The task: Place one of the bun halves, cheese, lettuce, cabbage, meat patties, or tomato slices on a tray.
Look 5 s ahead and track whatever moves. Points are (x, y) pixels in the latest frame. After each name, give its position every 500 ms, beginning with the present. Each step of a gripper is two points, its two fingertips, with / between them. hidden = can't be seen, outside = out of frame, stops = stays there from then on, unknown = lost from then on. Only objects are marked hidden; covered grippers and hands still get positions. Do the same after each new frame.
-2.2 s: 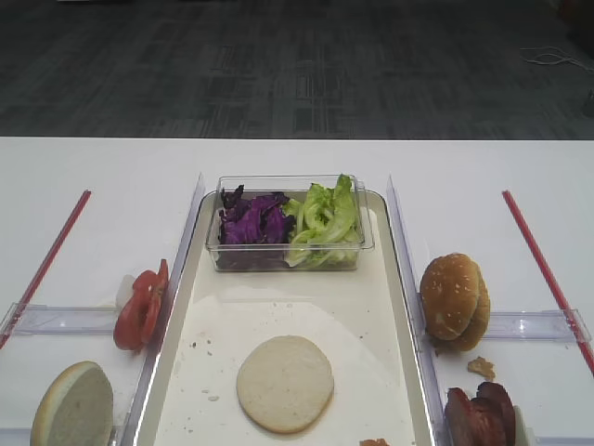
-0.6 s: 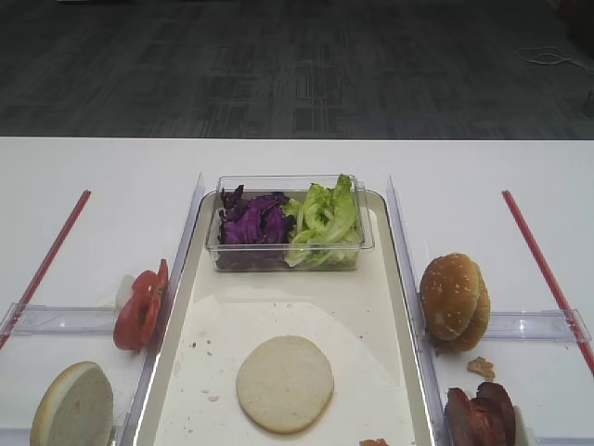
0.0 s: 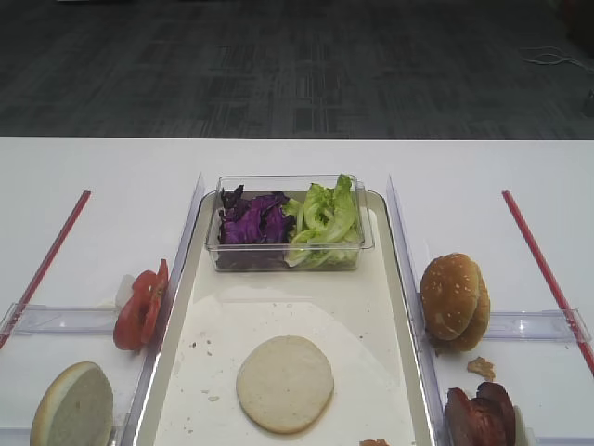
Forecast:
robot's left gripper: outside outside outside outside outside outside/(15, 222) (35, 230)/(82, 233) (136, 261)/(178, 265) (143, 263)/(183, 265) (149, 287)/(184, 289) (151, 297)/(183, 300)

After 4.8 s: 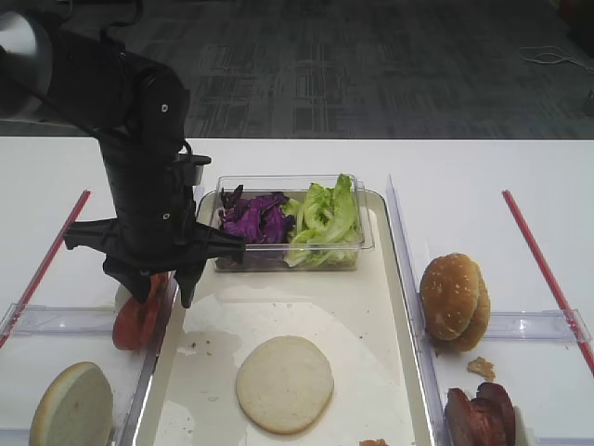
red tomato slice: (154, 301) (153, 301) (150, 302) (150, 303) (149, 304) (146, 299) (145, 286) (149, 290) (158, 316) (167, 342) (182, 351)
robot's left gripper: (151, 298)/(185, 300) (151, 295)/(173, 298) (147, 295)/(159, 297) (150, 297)/(151, 297) (150, 298)/(150, 298) (145, 292)/(146, 292) (143, 274)/(143, 274) (142, 275)/(142, 275) (141, 282)/(142, 282) (148, 328)/(149, 328) (178, 345)/(179, 345)

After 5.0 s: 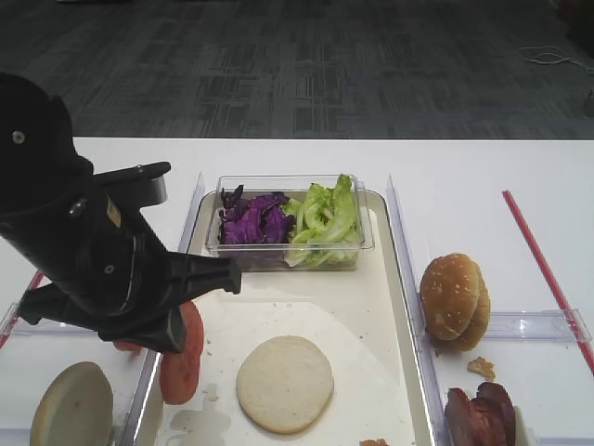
red tomato slice: (182, 351) (235, 346) (300, 354) (311, 360) (296, 376) (302, 368) (302, 368) (298, 370) (287, 377) (278, 383) (272, 384)
robot's left gripper: (178, 345)/(179, 345) (233, 338)/(233, 338) (300, 350)/(301, 350) (313, 356)/(313, 356) (298, 371)/(298, 371) (304, 363)/(304, 363) (304, 363)/(304, 363) (301, 366)/(308, 363) (288, 371)/(315, 363) (259, 368)/(289, 361) (251, 371)/(281, 366)

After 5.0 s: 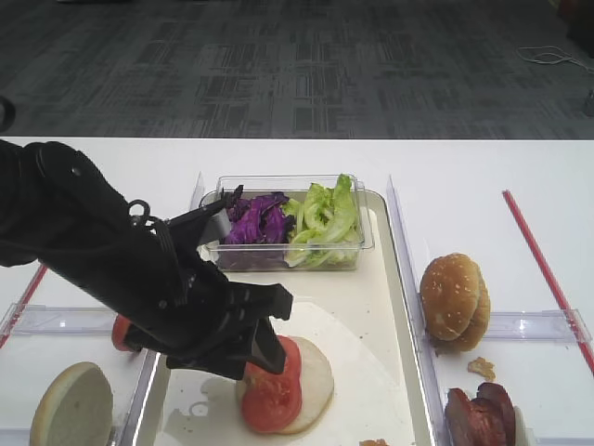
robot's left gripper: (251, 372)/(281, 367) (231, 370)/(262, 371) (209, 338)/(241, 345) (175, 305)/(205, 314) (112, 278)/(142, 287) (51, 259)/(82, 265) (7, 250)/(39, 255) outside outside outside outside

